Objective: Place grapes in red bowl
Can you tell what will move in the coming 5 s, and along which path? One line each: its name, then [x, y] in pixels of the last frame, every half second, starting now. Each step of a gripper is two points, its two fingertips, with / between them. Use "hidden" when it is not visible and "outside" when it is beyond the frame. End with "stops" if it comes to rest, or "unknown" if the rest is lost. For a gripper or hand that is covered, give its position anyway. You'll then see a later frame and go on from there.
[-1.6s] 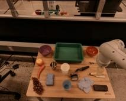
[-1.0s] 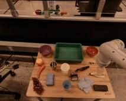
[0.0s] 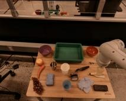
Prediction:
robot's right gripper: [98, 74]/[95, 60] [98, 74]/[94, 60] [91, 78]/[86, 63] [77, 82]/[70, 66] [66, 84]/[59, 69] [65, 84]/[59, 69] [58, 84]/[52, 69] [52, 88]/[45, 74] [49, 91]/[41, 77] [48, 92]/[41, 78] [45, 91]/[37, 78]

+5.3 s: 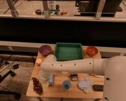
bunch of purple grapes: [38, 86] [38, 86] [38, 86] [38, 87] [38, 87] [40, 87] [41, 85] [42, 82] [44, 77] [46, 72] [47, 71]
robot's right gripper: [44, 91]/[36, 79] [42, 94]/[35, 81] [41, 95]/[34, 83] [40, 92]/[37, 87] [40, 90]/[38, 87] [40, 89]/[37, 85] [38, 86]/[36, 82] [40, 81]/[37, 77] [43, 74]/[40, 70] [47, 69]/[45, 65] [47, 69]/[45, 65]

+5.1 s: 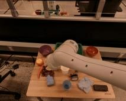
bunch of purple grapes: [47, 71] [51, 60] [57, 53] [60, 51] [63, 47] [69, 45] [74, 45] [76, 44] [78, 43] [84, 41] [88, 40]
robot's right gripper: [47, 68]/[45, 64] [50, 56]/[48, 52] [60, 49]/[59, 45] [60, 50]/[59, 45] [64, 44]/[64, 40] [69, 42]/[70, 38] [74, 42]/[75, 37] [78, 39]/[78, 35] [78, 39]/[79, 35] [86, 36]/[87, 32] [89, 36]/[90, 32]

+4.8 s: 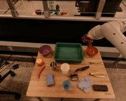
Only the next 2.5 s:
bunch of purple grapes: [87, 40] [89, 40] [90, 40] [93, 41] [96, 43] [99, 44]
robot's right gripper: [88, 36]/[89, 32] [89, 36]/[91, 32] [92, 36]/[94, 33] [92, 36]/[94, 33] [94, 37]/[96, 33] [100, 40]/[102, 37]

